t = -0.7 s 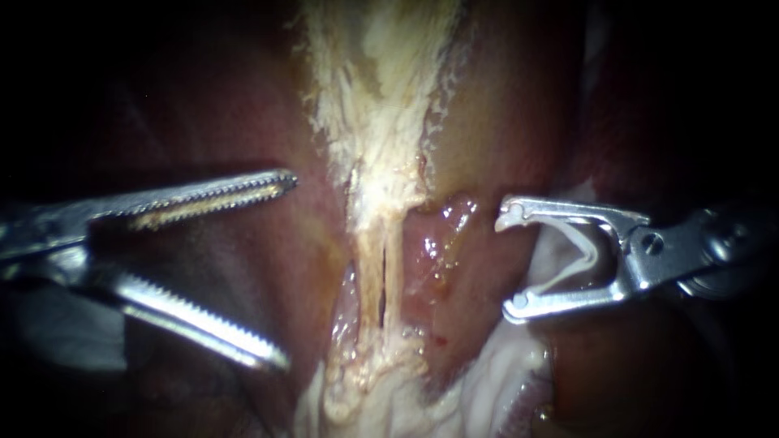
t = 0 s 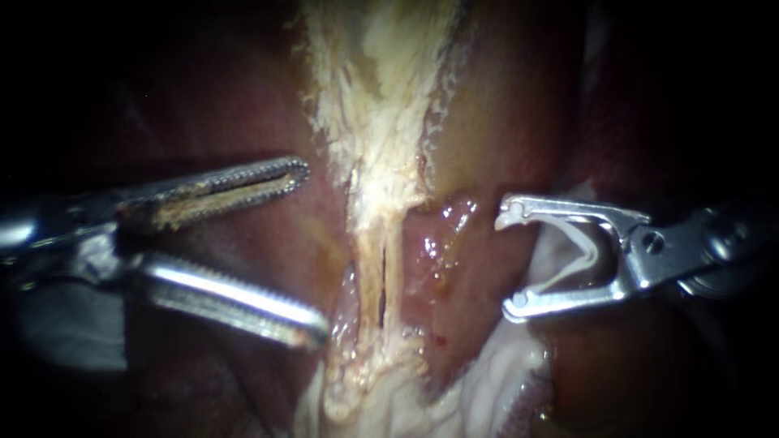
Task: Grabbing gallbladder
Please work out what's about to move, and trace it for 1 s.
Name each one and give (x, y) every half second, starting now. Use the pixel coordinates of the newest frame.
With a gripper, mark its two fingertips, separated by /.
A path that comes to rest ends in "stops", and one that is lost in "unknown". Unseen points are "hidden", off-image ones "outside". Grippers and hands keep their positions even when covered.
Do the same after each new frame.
pale yellow gallbladder: (381, 90) (387, 89) (399, 85)
left gripper (forceps): (306, 170)/(326, 333) (352, 159)/(380, 260) (397, 175)/(396, 191)

